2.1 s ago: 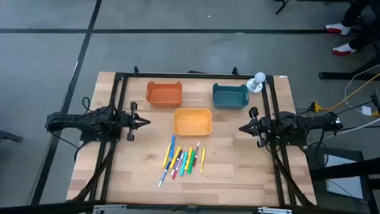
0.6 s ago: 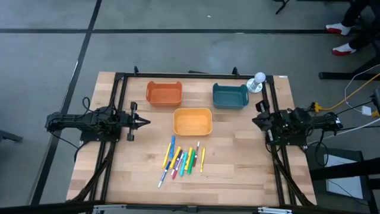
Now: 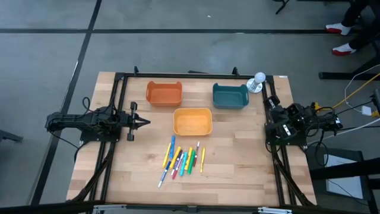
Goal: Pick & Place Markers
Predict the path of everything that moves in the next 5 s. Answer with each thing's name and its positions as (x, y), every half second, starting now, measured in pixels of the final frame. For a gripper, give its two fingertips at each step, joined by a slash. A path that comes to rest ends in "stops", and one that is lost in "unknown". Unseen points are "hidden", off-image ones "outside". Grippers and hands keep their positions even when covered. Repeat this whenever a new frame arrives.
robot's right gripper: (268, 114)/(268, 113) (286, 102)/(286, 101) (293, 94)/(292, 93) (280, 91)/(280, 89) (256, 94)/(256, 93) (234, 114)/(233, 113) (219, 122)/(218, 121) (214, 122)/(214, 121) (216, 112)/(216, 111) (213, 108)/(213, 107) (204, 109)/(204, 108)

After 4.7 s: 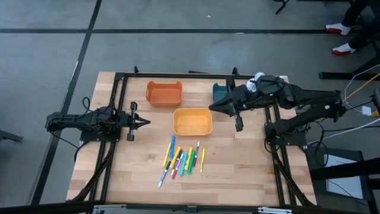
robot's right gripper: (209, 109)/(209, 108) (202, 109)/(202, 108) (206, 122)/(206, 121) (201, 133)/(201, 132) (203, 141)/(202, 140) (208, 148)/(208, 147) (207, 151)/(206, 150) (207, 154)/(206, 153) (207, 156)/(204, 155) stops

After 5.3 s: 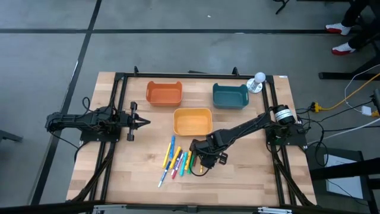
thin yellow marker: (202, 160) (202, 160) (203, 160) (203, 160) (203, 160) (198, 158) (192, 155) (187, 148) (190, 138) (194, 127) (198, 116)
robot's right gripper: (207, 159)/(201, 156) (206, 158)/(200, 156) (206, 158)/(201, 156) (204, 157)/(203, 157) (205, 157)/(204, 156) (203, 153)/(202, 152) (195, 151)/(194, 150) (191, 144)/(190, 143) (189, 123)/(188, 122) (195, 112)/(194, 111) (198, 110)/(198, 109)

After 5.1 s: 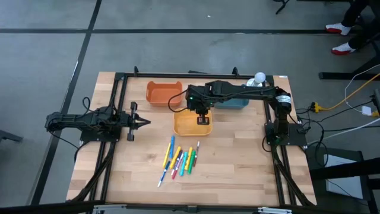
thin yellow marker: (198, 114) (198, 118) (196, 121) (194, 123) stops
robot's right gripper: (198, 110)/(198, 109) (200, 115)/(200, 114) (197, 119)/(197, 118) (195, 121)/(195, 120) (195, 122)/(195, 121) (195, 123)/(195, 122) (195, 124)/(195, 121) (192, 123)/(192, 119) (192, 121)/(192, 121) (193, 124)/(193, 124) (201, 119)/(201, 119)

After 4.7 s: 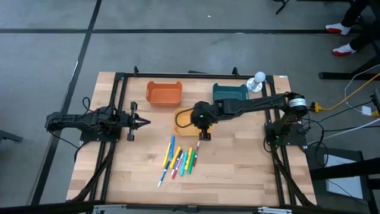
robot's right gripper: (194, 124)/(194, 124) (205, 114)/(205, 114) (211, 109)/(211, 109) (211, 113)/(211, 113) (211, 130)/(211, 130) (209, 140)/(209, 140) (206, 144)/(206, 144) (203, 150)/(203, 150) (205, 156)/(201, 153) (206, 154)/(199, 149) (204, 153)/(198, 149)

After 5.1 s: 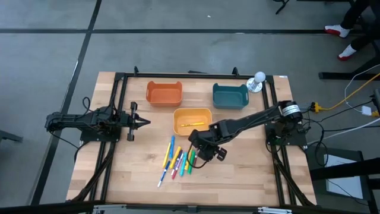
robot's right gripper: (204, 153)/(198, 149) (203, 149)/(197, 146) (200, 148)/(195, 144) (201, 148)/(195, 145) (201, 148)/(196, 145) (200, 146)/(199, 146) (200, 146)/(199, 146) (199, 145)/(198, 145) (200, 145)/(200, 145) (201, 143)/(200, 142) (202, 142)/(201, 142)

